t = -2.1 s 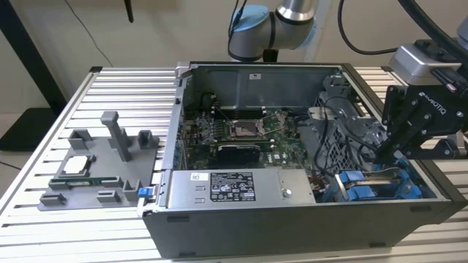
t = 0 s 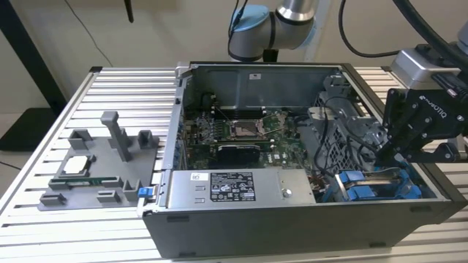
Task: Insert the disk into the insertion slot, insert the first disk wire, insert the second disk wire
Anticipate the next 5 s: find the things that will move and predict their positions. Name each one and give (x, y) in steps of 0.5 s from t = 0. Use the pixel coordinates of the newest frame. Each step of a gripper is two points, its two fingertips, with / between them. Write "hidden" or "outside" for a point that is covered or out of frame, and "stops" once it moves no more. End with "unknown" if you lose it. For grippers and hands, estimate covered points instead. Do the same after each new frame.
gripper: (386, 158)/(386, 158) (389, 159)/(389, 159) (392, 160)/(392, 160) (395, 161)/(395, 161) (394, 163)/(394, 163) (394, 164)/(394, 164) (394, 165)/(394, 165) stops

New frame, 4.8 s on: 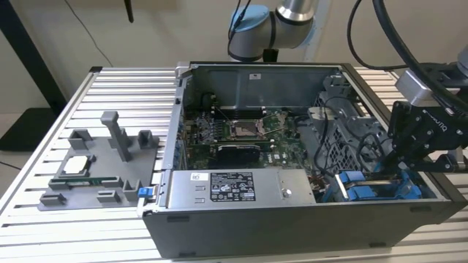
gripper: (391, 166)/(391, 166) (391, 166)/(391, 166) (390, 168)/(390, 168) (381, 143)/(409, 186) (386, 137)/(415, 180) (388, 132)/(419, 175) (391, 126)/(424, 170) (393, 124)/(426, 167) (394, 121)/(428, 165) (395, 119)/(430, 162) (399, 118)/(434, 161)

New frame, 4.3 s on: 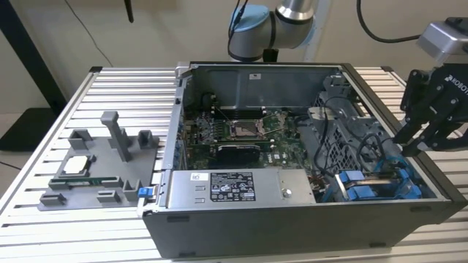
gripper: (395, 119)/(429, 163) (398, 118)/(432, 162) (400, 118)/(434, 161) (399, 117)/(433, 159) (400, 118)/(434, 160) (402, 120)/(435, 161) (403, 121)/(436, 162) (402, 122)/(435, 163) (412, 147)/(412, 147) stops

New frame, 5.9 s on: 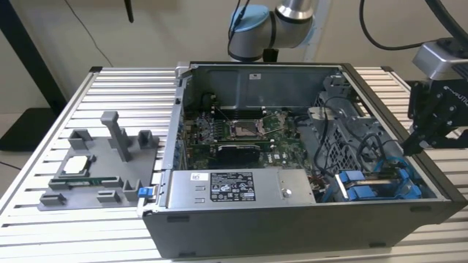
thin black disk cable: (382, 145) (381, 143) (381, 141) (379, 139) (377, 137) (375, 136) (373, 134) (369, 133) (364, 133) (358, 132) (357, 134)
gripper: (412, 146)/(412, 146) (413, 143)/(413, 143) (412, 140)/(412, 140) (410, 138)/(410, 138) (408, 137)/(408, 137) (404, 135)/(404, 135) (401, 134)/(401, 134) (396, 134)/(396, 134) (388, 134)/(388, 134) (381, 136)/(381, 136) (375, 138)/(375, 138)

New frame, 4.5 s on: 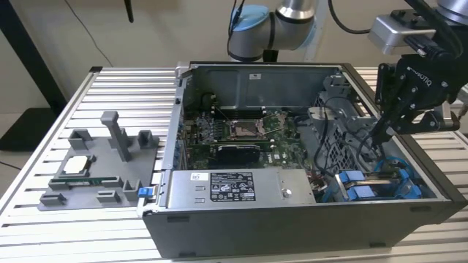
thin black disk cable: (358, 132) (357, 134) (355, 136) (353, 137) (352, 139) (351, 140) (350, 141) stops
gripper: (381, 136)/(381, 136) (375, 138)/(375, 138) (373, 143)/(373, 143) (375, 145)/(375, 145) (376, 148)/(376, 148) (375, 149)/(375, 149) (374, 150)/(374, 150) (373, 153)/(373, 153) (373, 155)/(373, 155) (375, 157)/(375, 157) (379, 157)/(379, 157)

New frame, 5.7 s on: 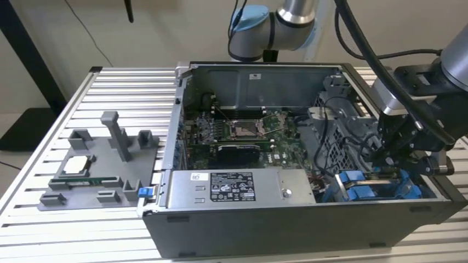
gripper: (381, 159)/(381, 159) (380, 162)/(380, 162) (380, 163)/(380, 163) (381, 164)/(381, 164) (381, 164)/(381, 164) (381, 165)/(381, 165) (381, 165)/(381, 165) (380, 167)/(380, 167) (373, 142)/(396, 189) (376, 137)/(399, 185) (377, 134)/(402, 182)

